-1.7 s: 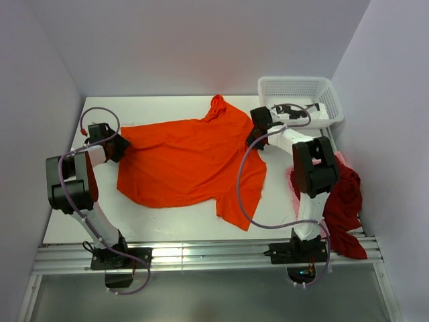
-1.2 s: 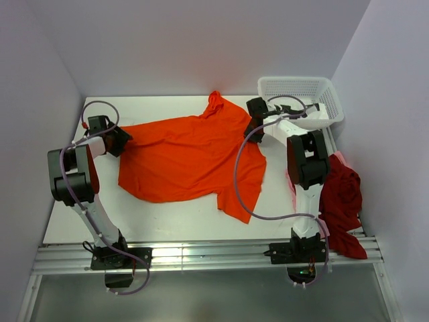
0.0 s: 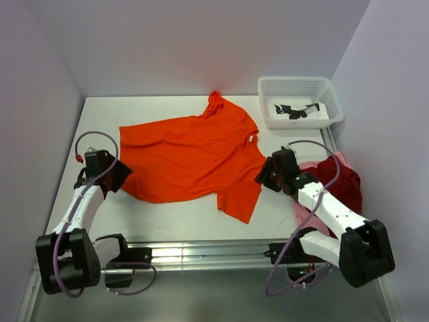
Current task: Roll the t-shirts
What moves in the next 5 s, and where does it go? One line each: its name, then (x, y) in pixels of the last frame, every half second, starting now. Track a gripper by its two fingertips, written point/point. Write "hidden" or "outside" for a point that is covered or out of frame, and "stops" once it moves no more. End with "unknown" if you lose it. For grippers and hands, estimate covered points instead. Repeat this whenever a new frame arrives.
robot's left gripper: (123, 181)/(131, 170) (132, 188)/(140, 179) (131, 180)/(133, 178) (129, 185)/(137, 178) (135, 181)/(135, 181) (132, 180)/(132, 180) (131, 191)/(131, 191) (130, 191)/(130, 191) (130, 192)/(130, 192) (126, 197)/(126, 197) (121, 201)/(121, 201)
robot's right gripper: (256, 179)/(265, 183) (255, 185)/(264, 189) (255, 188)/(264, 192) (255, 188)/(263, 192) (255, 189)/(263, 192) (250, 198)/(260, 202) (246, 213)/(255, 216) (243, 216)/(250, 218) (253, 218)/(253, 218) (254, 209)/(254, 209) (255, 188)/(255, 188)

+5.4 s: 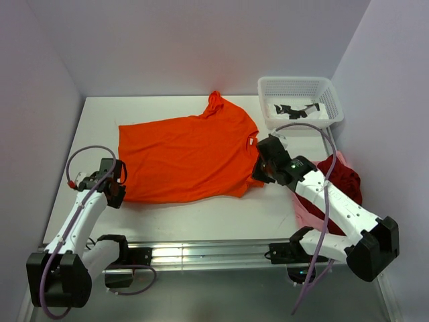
orange t-shirt: (192, 156) (192, 153) (191, 149) (192, 148) stops
robot's left gripper: (119, 200)/(119, 200) (117, 198)/(117, 198) (116, 196)/(116, 196) (117, 188)/(117, 188) (117, 182)/(117, 182) (118, 179)/(118, 179) (120, 175)/(120, 175) (119, 173)/(119, 173) (119, 175)/(119, 175) (116, 176)/(122, 169) (110, 176)/(123, 161)
robot's right gripper: (253, 175)/(253, 175) (251, 161)/(251, 161) (248, 151)/(248, 151) (250, 146)/(250, 146) (249, 138)/(249, 138) (251, 135)/(251, 135) (248, 130)/(248, 130) (248, 129)/(248, 129) (248, 129)/(248, 129) (244, 125)/(244, 125) (238, 120)/(246, 123)

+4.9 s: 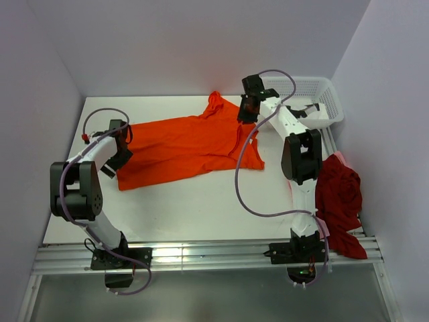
robot's left gripper: (111, 176)/(123, 163) (108, 176)/(122, 158) (116, 192)/(129, 175) (118, 192)/(131, 175) (117, 194)/(130, 177) (119, 195)/(125, 184) (122, 187)/(122, 187) (118, 188)/(118, 188) stops
robot's right gripper: (240, 122)/(243, 123) (246, 131)/(255, 134) (256, 157)/(264, 159) (258, 163)/(259, 163) (260, 163)/(260, 163) (260, 162)/(260, 162) (261, 162)/(261, 162) (267, 159)/(267, 159) (266, 173)/(272, 175) (263, 177)/(270, 179) (262, 176)/(262, 176)

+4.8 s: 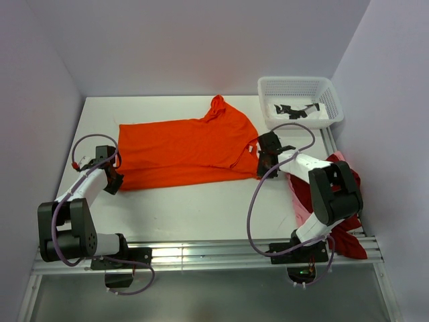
robot's right gripper: (260, 177)/(263, 177) (267, 177)/(267, 177) (269, 175)/(275, 177) (240, 165)/(247, 168) (224, 169)/(231, 172) (224, 163)/(224, 163) (216, 151)/(216, 151) (211, 149)/(211, 149) (211, 150)/(216, 151) (248, 166)/(255, 169) (256, 178)/(266, 186)

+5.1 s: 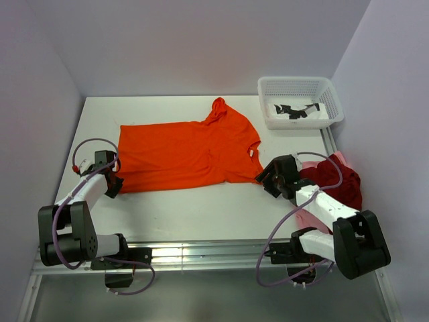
orange t-shirt: (193, 152) (194, 153) (194, 154) (198, 158) stops
robot's left gripper: (116, 191)/(116, 191) (116, 191)/(116, 191) (116, 192)/(116, 192) (121, 199)/(121, 199) (118, 202)/(124, 192) (118, 175)/(131, 157) (126, 151)/(138, 135) (128, 133)/(140, 120) (128, 136)/(135, 127) (127, 133)/(133, 126) (126, 135)/(131, 129)
robot's right gripper: (256, 178)/(265, 187) (259, 177)/(263, 182) (270, 178)/(270, 178) (275, 184)/(275, 184) (274, 186)/(280, 194) (268, 169)/(276, 175) (247, 141)/(262, 148) (232, 114)/(244, 119) (227, 105)/(238, 108) (224, 102)/(234, 104) (226, 108)/(234, 111)

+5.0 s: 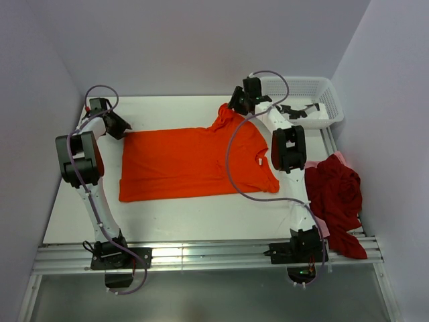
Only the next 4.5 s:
robot's left gripper: (126, 135)/(130, 129) (125, 136)/(128, 131) (124, 137)/(127, 133) (123, 137)/(126, 135) (122, 138)/(125, 136) (119, 138)/(124, 133) (122, 136)/(126, 132) (124, 135)/(124, 135) stops
robot's right gripper: (227, 108)/(234, 111) (226, 108)/(232, 112) (227, 108)/(230, 110) (228, 109)/(228, 109) (225, 113)/(225, 113) (224, 104)/(224, 104) (223, 103)/(223, 103) (223, 101)/(223, 101) (227, 103)/(227, 103) (231, 107)/(231, 107)

